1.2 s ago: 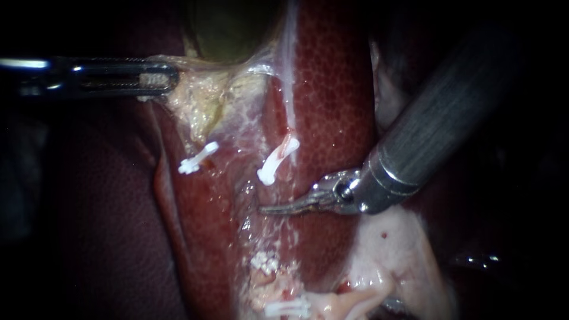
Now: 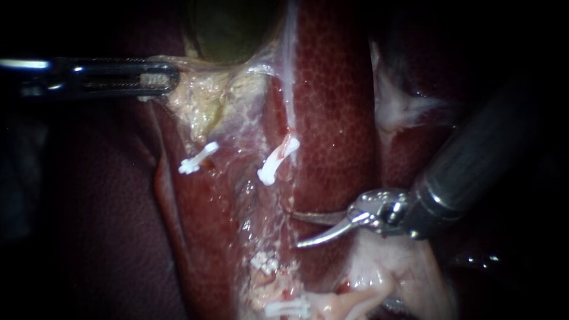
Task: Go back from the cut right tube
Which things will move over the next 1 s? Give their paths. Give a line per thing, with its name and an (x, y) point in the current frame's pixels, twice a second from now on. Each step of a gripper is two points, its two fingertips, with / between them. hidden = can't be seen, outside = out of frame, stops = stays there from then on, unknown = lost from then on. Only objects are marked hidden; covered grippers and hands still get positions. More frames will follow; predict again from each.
left gripper: (178, 76)/(176, 84) (179, 76)/(177, 85) (191, 83)/(189, 93)
right gripper: (289, 214)/(297, 245) (333, 177)/(340, 218) (345, 159)/(353, 204)

